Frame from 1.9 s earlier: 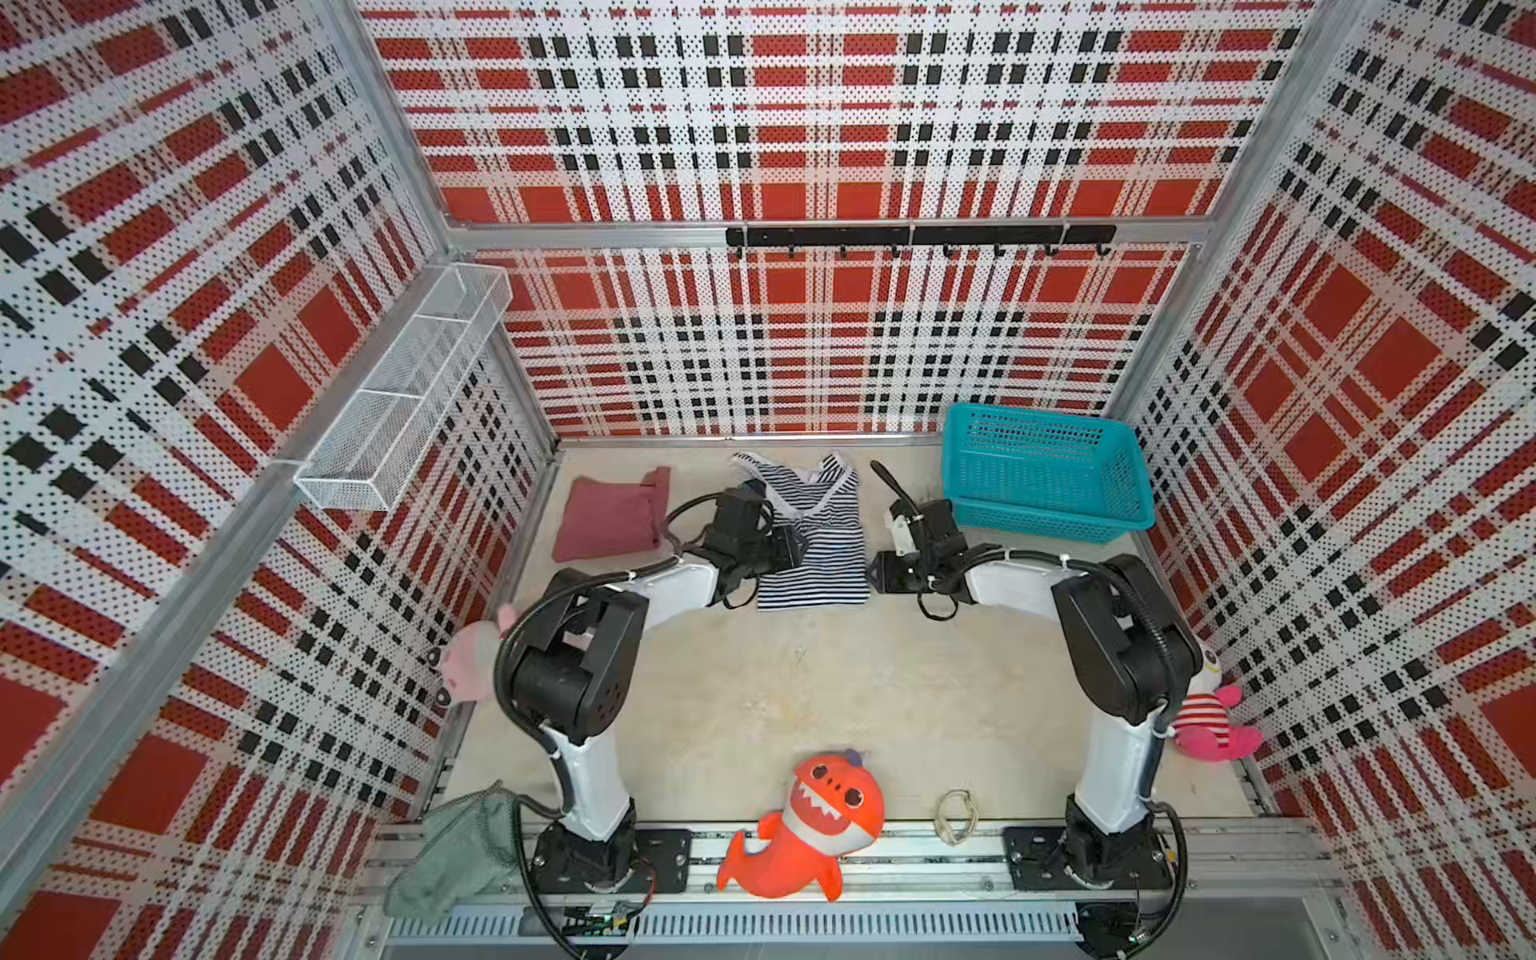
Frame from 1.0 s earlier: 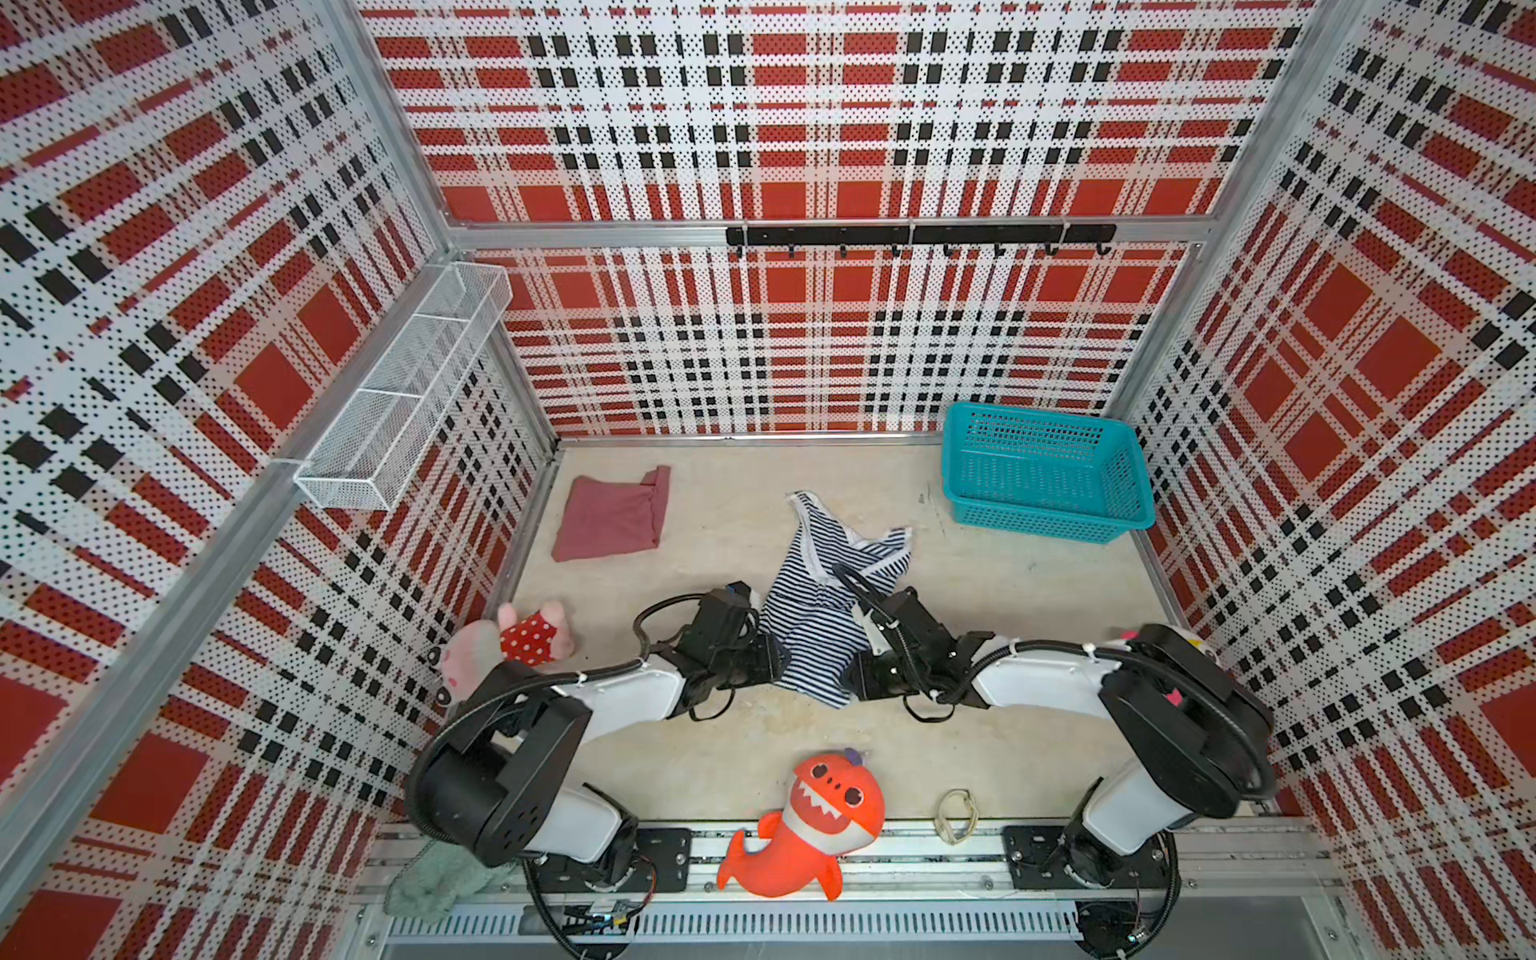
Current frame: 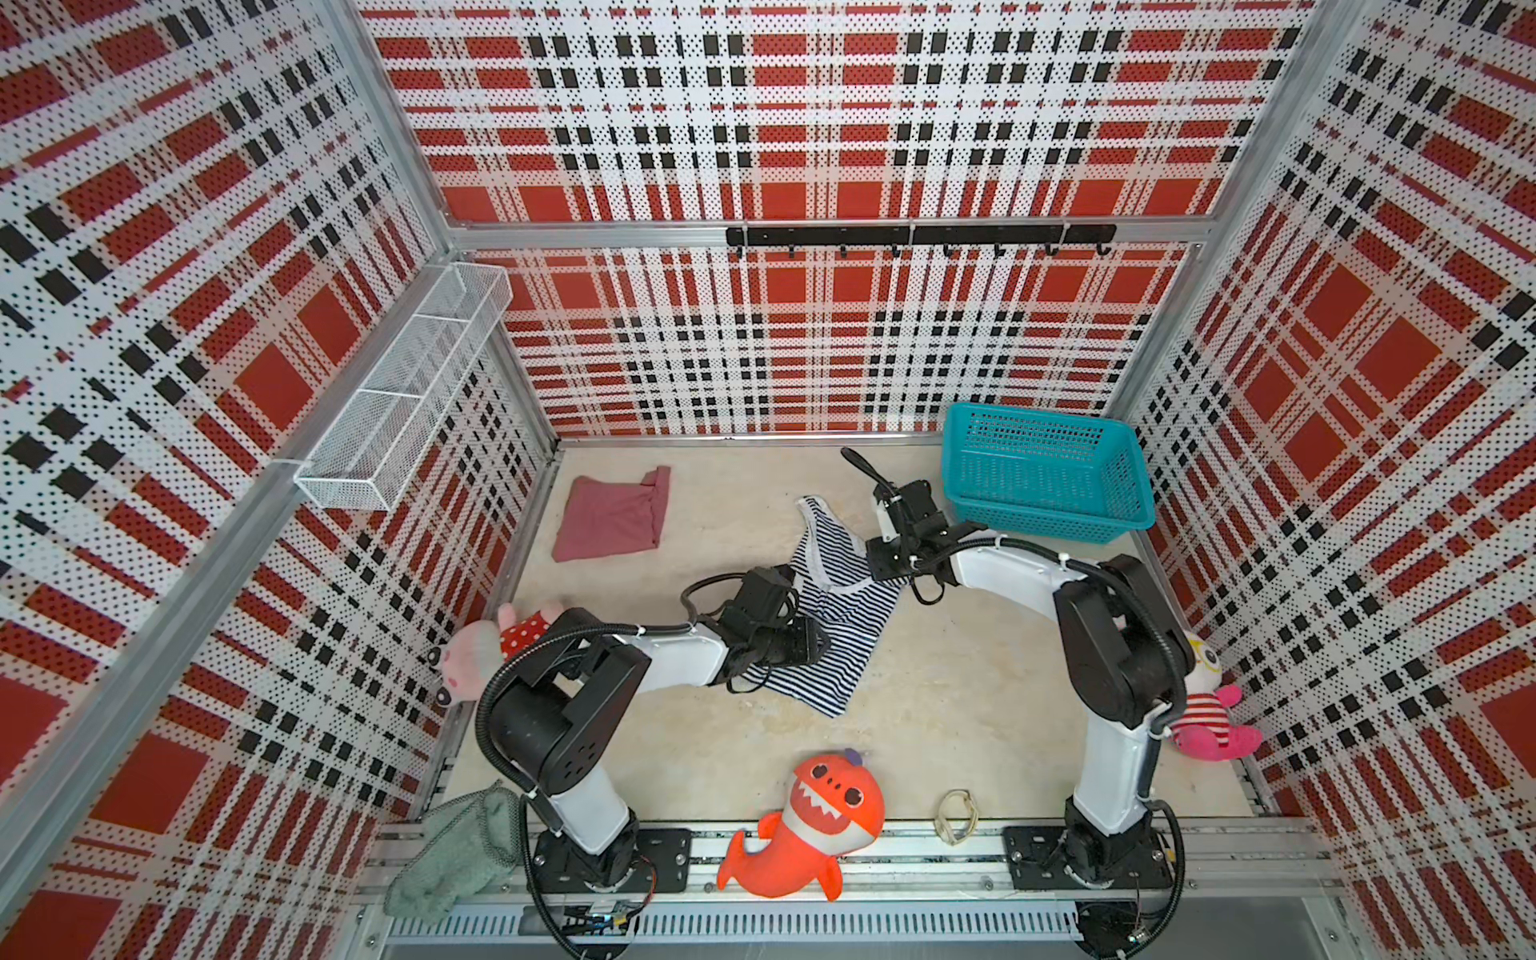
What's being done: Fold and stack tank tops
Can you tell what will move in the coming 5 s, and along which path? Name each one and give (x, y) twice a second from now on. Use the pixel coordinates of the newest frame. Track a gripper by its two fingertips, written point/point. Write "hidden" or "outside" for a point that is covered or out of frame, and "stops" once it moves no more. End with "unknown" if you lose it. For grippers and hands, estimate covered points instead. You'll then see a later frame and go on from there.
right gripper: (866, 569)/(866, 550) (885, 551)/(885, 531) (855, 526)/(856, 504) (793, 520)/(795, 500) (797, 527)/(797, 514) (805, 532)/(805, 522) (837, 523)/(837, 514) (839, 504)/(839, 495) (821, 506)/(821, 496) (818, 512)/(818, 503) (827, 523)/(827, 514)

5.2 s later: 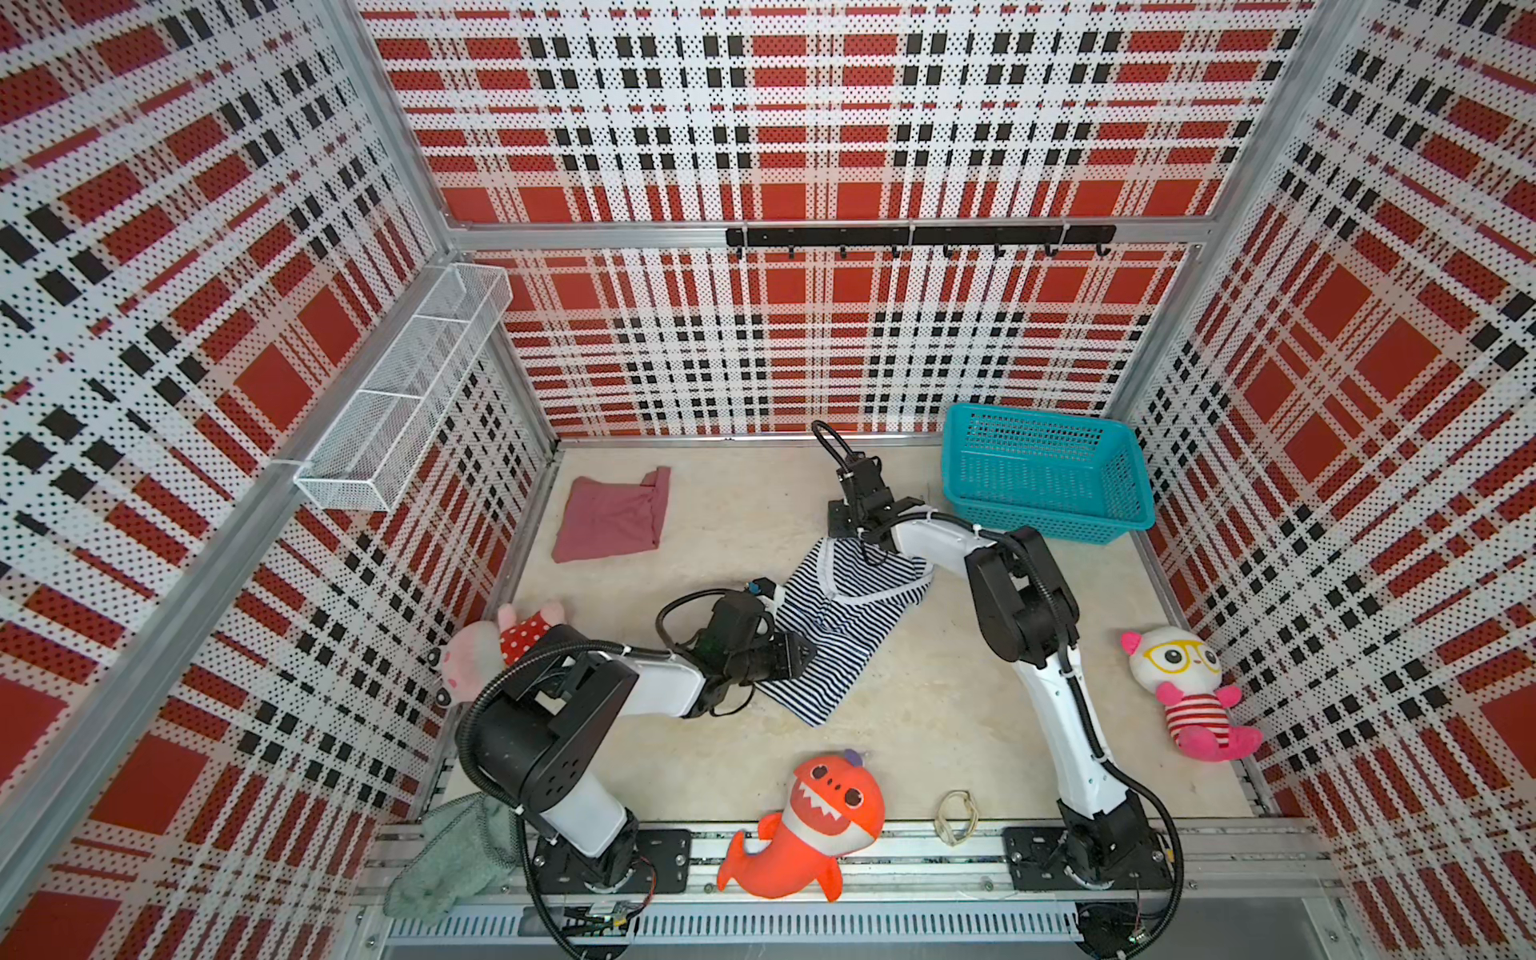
left gripper: (814, 648)/(811, 658) (811, 647)/(809, 658) (805, 630)/(803, 648) (784, 580)/(781, 604) (796, 592)/(792, 611) stops
right gripper: (830, 528)/(830, 518) (870, 512)/(870, 502) (864, 534)/(864, 518) (872, 608)/(872, 593) (865, 640)/(865, 625) (868, 617)/(868, 605) (886, 626)/(886, 614) stops

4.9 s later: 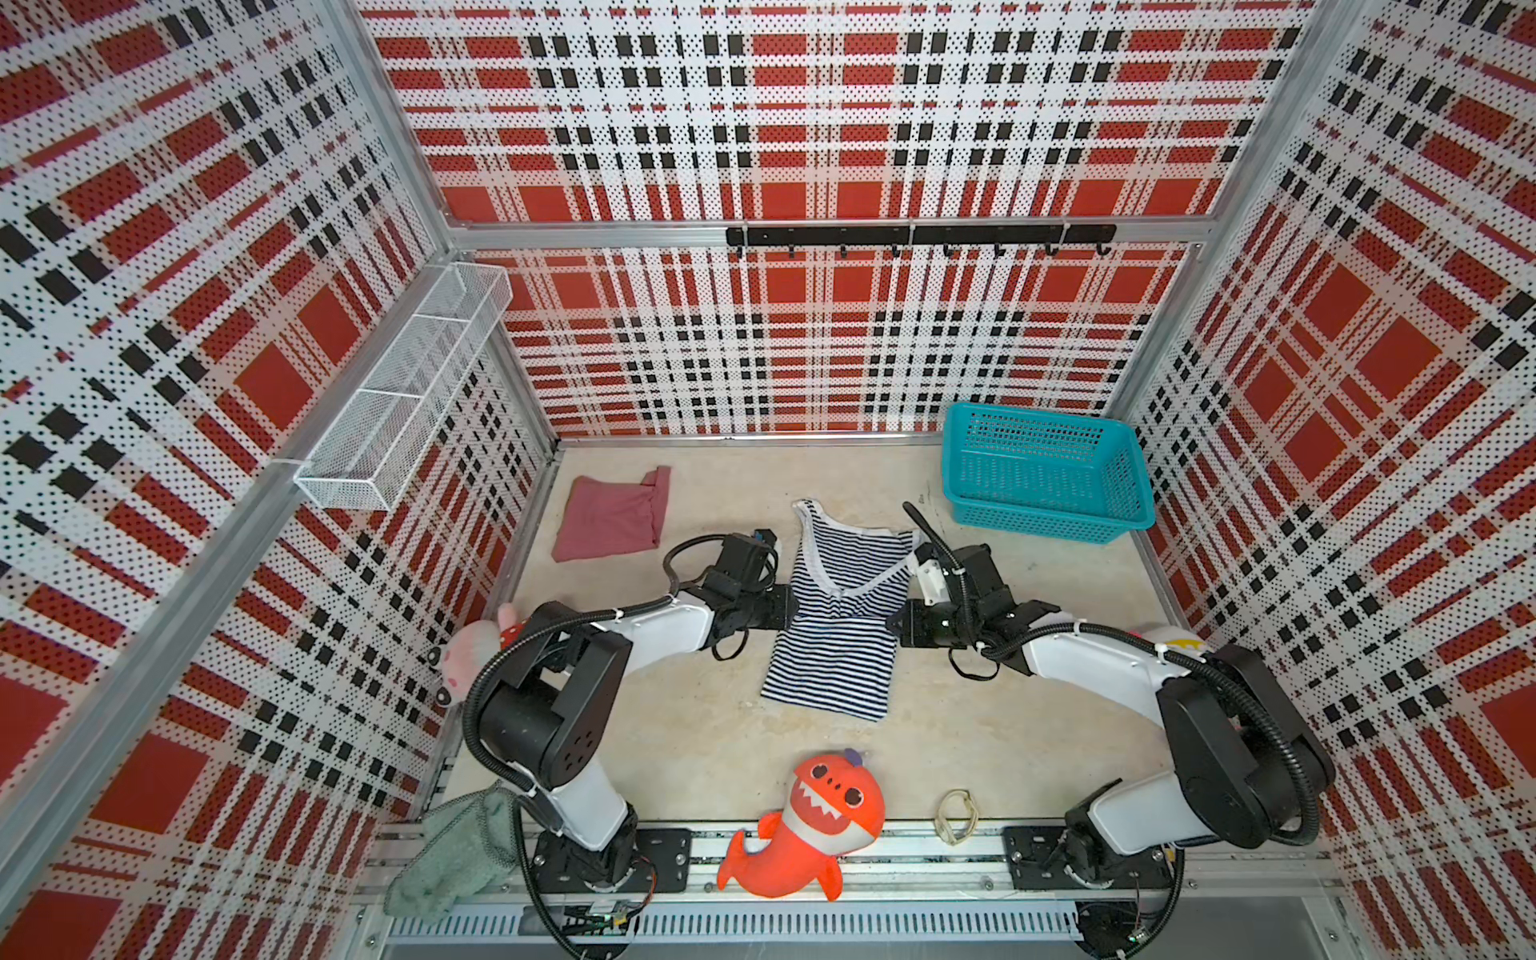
left gripper: (799, 602)/(797, 614) (799, 607)/(797, 617) (799, 596)/(797, 607) (801, 584)/(799, 597) (805, 592)/(802, 605) (808, 599)/(806, 613) (792, 612)/(790, 631) (788, 598)/(783, 619) (816, 630)/(811, 649) (794, 644)/(789, 661) (781, 657)/(776, 673)
right gripper: (890, 629)/(890, 619) (890, 629)/(890, 619) (892, 623)/(892, 613) (888, 621)/(888, 610) (872, 635)/(872, 622) (857, 649)/(857, 634) (869, 667)/(869, 653) (880, 653)/(880, 639) (874, 683)/(874, 668) (883, 688)/(884, 674) (881, 696)/(885, 682)

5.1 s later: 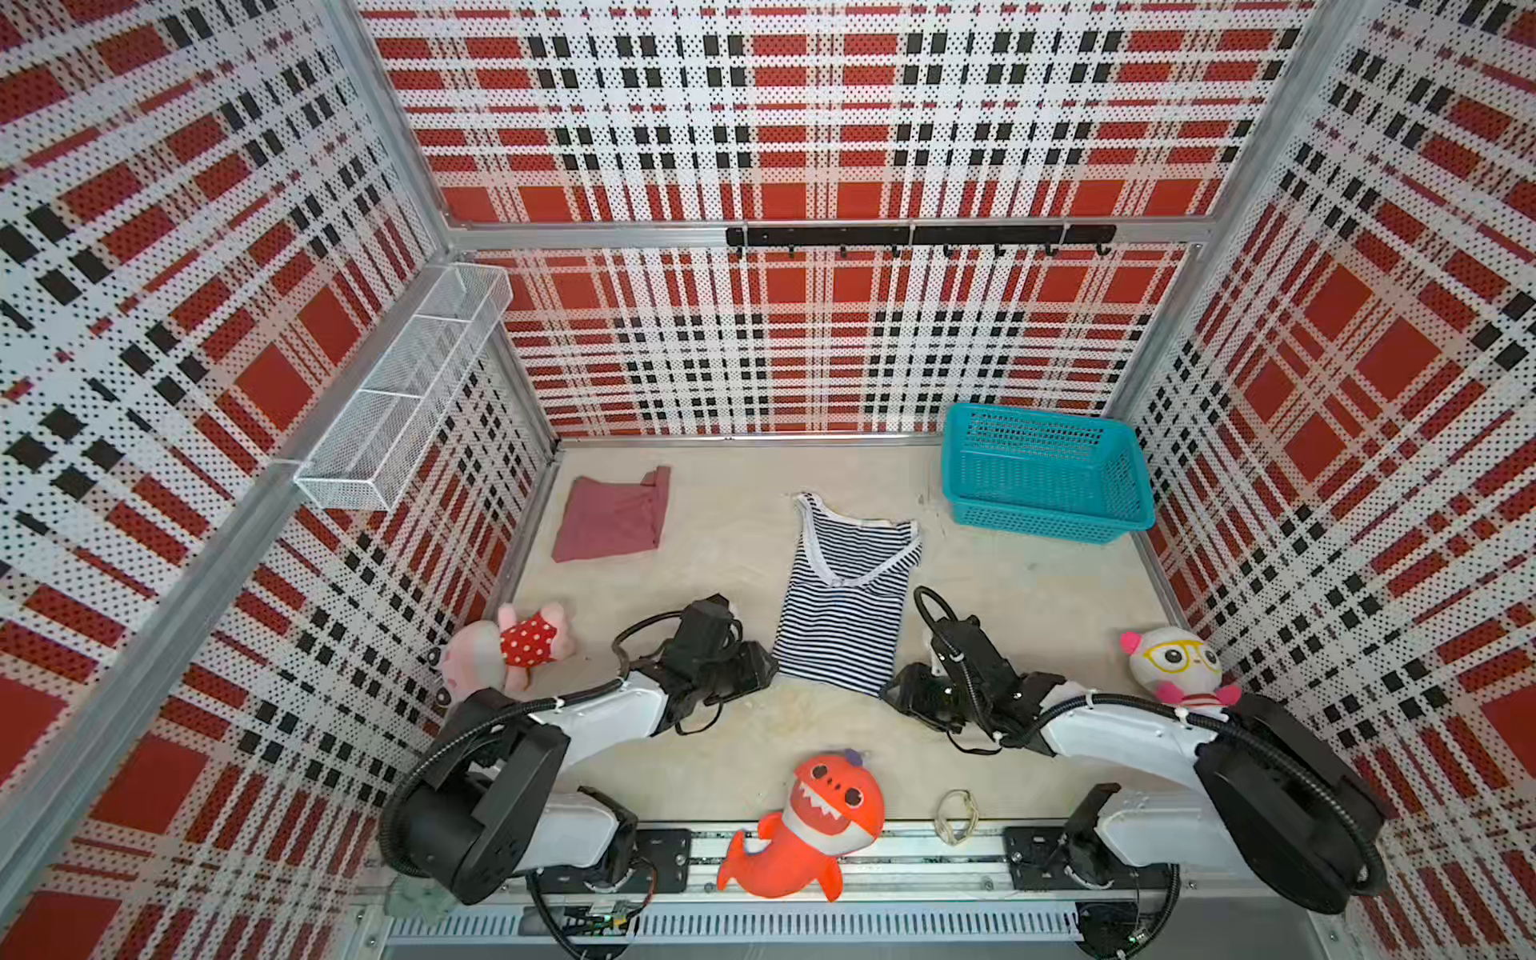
striped tank top: (847, 598) (847, 598) (847, 598) (853, 587) (858, 570) (858, 557) (862, 541) (862, 539) (855, 548) (837, 562) (833, 562)
left gripper: (778, 660)/(773, 677) (790, 658)/(782, 674) (782, 667)/(780, 674) (793, 631)/(791, 639) (807, 566)/(806, 576) (818, 517)/(818, 526) (830, 486)/(829, 500) (838, 486)/(836, 505) (844, 522)/(842, 536) (819, 532)/(817, 552) (781, 541)/(781, 564)
right gripper: (881, 698)/(886, 684) (876, 696)/(881, 679) (881, 696)/(883, 689) (892, 665)/(893, 657) (906, 610)/(906, 600) (913, 558)/(913, 548) (911, 531)/(911, 520) (902, 551)/(902, 537) (895, 587)/(896, 571) (895, 576)/(898, 559) (889, 552)/(894, 533)

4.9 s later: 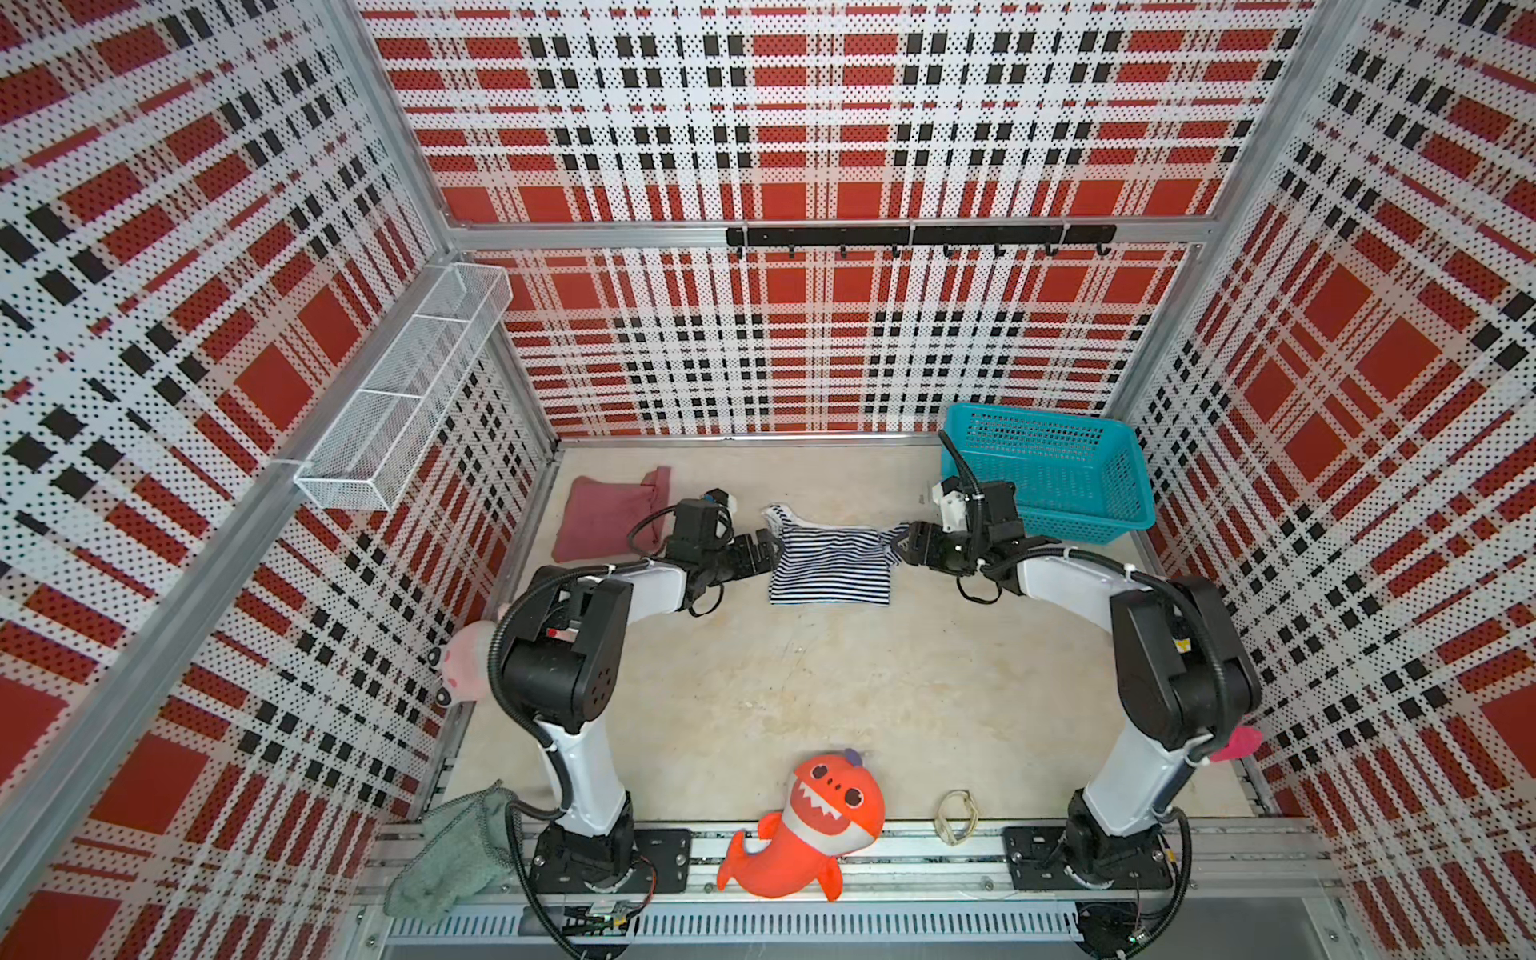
striped tank top: (833, 562) (833, 562) (823, 560) (790, 536) (751, 504) (700, 484) (683, 489) (617, 490) stops
left gripper: (775, 540)/(775, 564) (802, 547)/(802, 566) (790, 555)/(789, 564) (758, 517)/(757, 526) (718, 469)/(716, 478) (677, 441)/(675, 451) (659, 446)/(656, 456) (584, 449)/(581, 458) (587, 431)/(589, 453) (646, 465)/(665, 492) (595, 549)/(666, 546)
right gripper: (893, 550)/(898, 530) (876, 564)/(881, 545) (850, 563)/(852, 549) (833, 565)/(838, 551) (817, 566)/(826, 550) (821, 575)/(832, 559) (823, 576)/(835, 559) (823, 576)/(835, 559) (885, 583)/(888, 555) (969, 611)/(975, 575) (1001, 588)/(1089, 599)

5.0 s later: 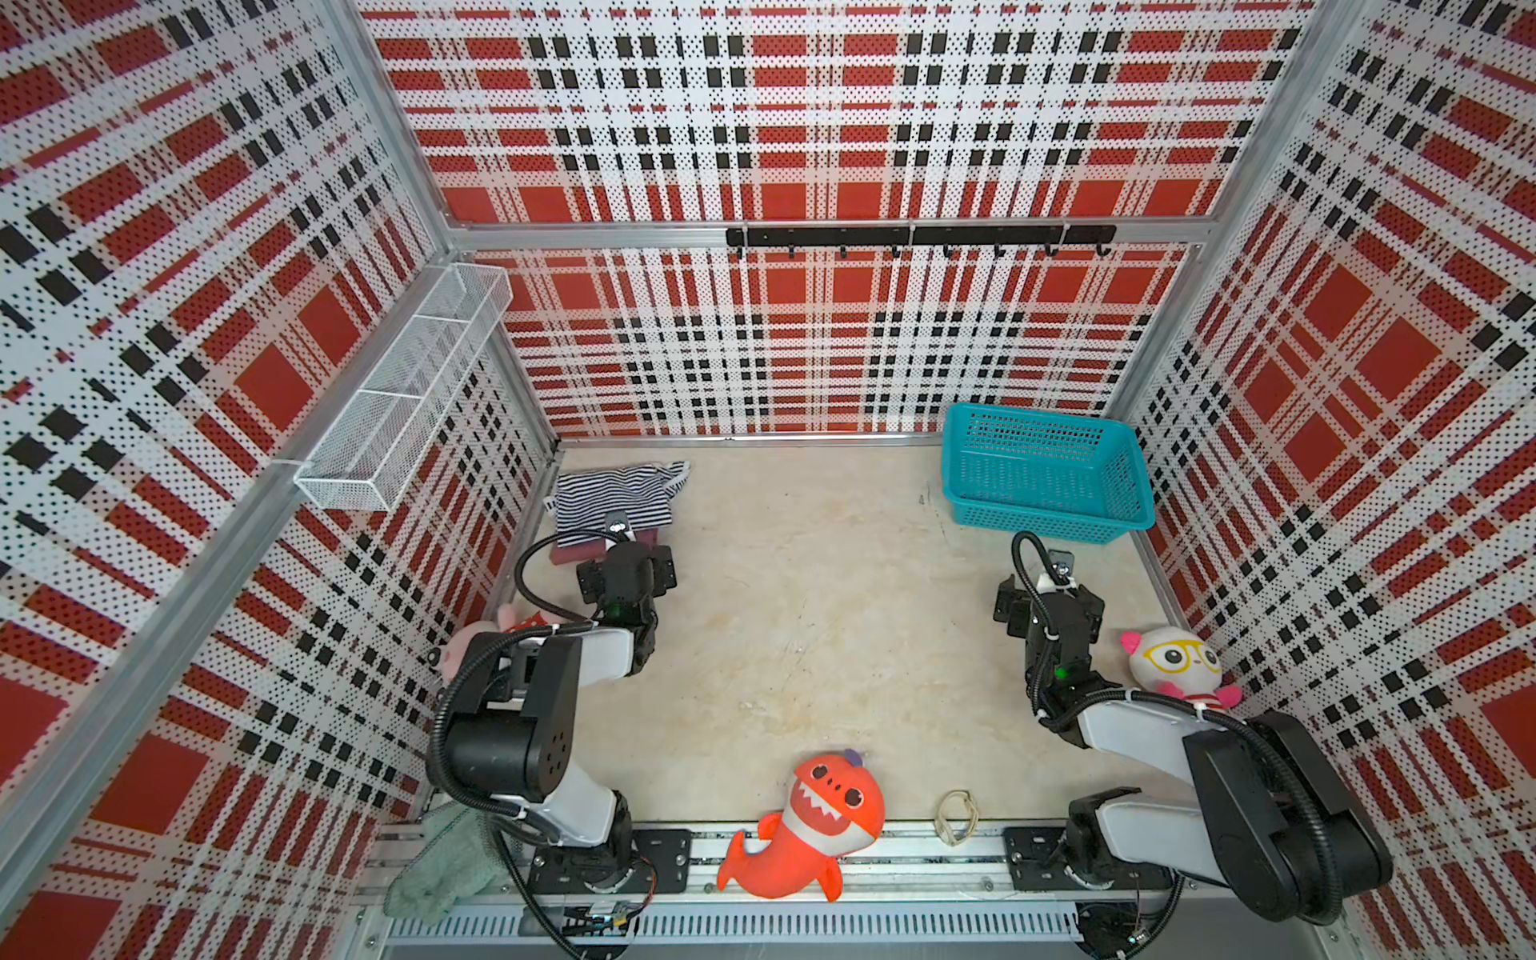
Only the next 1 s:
right gripper: (1003, 586)/(1097, 600) (1018, 557)/(1106, 578) (1022, 555)/(1111, 581)

